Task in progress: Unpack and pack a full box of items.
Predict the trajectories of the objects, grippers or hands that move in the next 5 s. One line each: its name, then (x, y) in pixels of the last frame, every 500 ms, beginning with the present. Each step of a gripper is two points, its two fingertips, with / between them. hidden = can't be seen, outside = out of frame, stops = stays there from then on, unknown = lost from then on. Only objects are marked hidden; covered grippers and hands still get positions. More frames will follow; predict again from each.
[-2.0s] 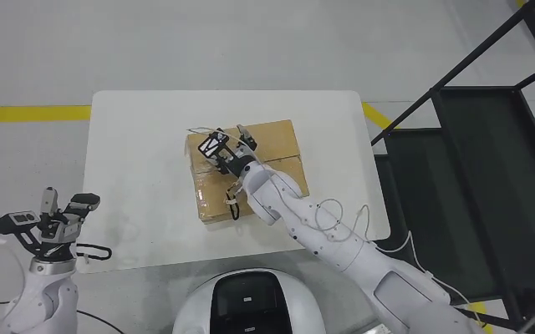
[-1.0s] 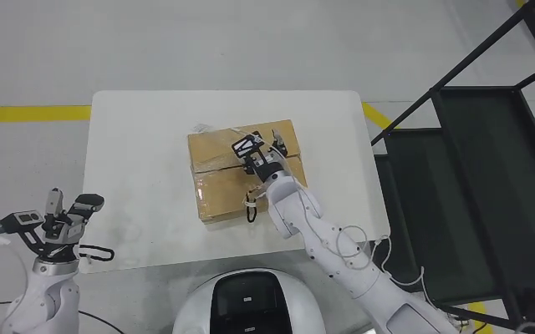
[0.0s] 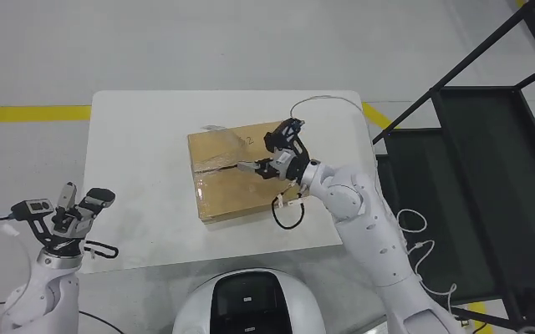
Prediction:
clear packing tape strip: (218, 149) (218, 149) (218, 149) (218, 149) (218, 149) (218, 149) (219, 149) (223, 149) (231, 148) (238, 146) (240, 148)
robot's left gripper: (107, 186)/(68, 186) (147, 168)/(115, 165) (197, 163)/(181, 156) (193, 156)/(185, 150) (224, 147)/(235, 140) (229, 143)/(242, 128) (232, 141)/(246, 124) (236, 140)/(250, 128) (246, 135)/(246, 135) (261, 147)/(262, 147) (267, 151)/(267, 151)
robot's right gripper: (236, 169)/(265, 137) (287, 169)/(292, 144) (300, 168)/(296, 150) (299, 167)/(296, 151) (336, 156)/(327, 147) stops

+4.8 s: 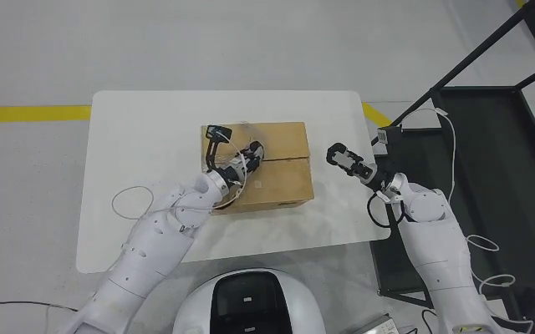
clear packing tape strip: (239, 147) (242, 149) (246, 154) (249, 157) (249, 157) stops
robot's left gripper: (264, 147)/(264, 148) (267, 154)/(271, 155) (267, 153)/(298, 168) (260, 144)/(280, 151) (218, 152)/(228, 158) (135, 152)/(123, 152) (114, 159)/(96, 156) stops
robot's right gripper: (335, 157)/(327, 148) (335, 157)/(327, 148) (335, 157)/(327, 148) (335, 157)/(327, 148) (335, 157)/(327, 148) (316, 161)/(309, 152) (236, 186)/(241, 176) (200, 170)/(212, 167) (198, 158)/(218, 157) (219, 160)/(237, 156) (230, 166)/(247, 164)

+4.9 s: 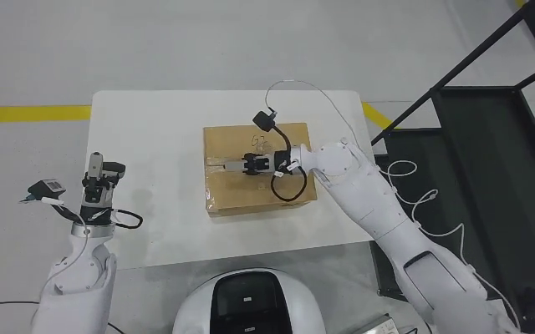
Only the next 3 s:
clear packing tape strip: (250, 159) (255, 163) (259, 164) stops
robot's right gripper: (225, 167)/(243, 164) (250, 160)/(269, 160) (276, 154)/(299, 153) (271, 152)/(289, 152) (280, 148)/(300, 153) (309, 131)/(313, 132) (335, 113)/(330, 119)

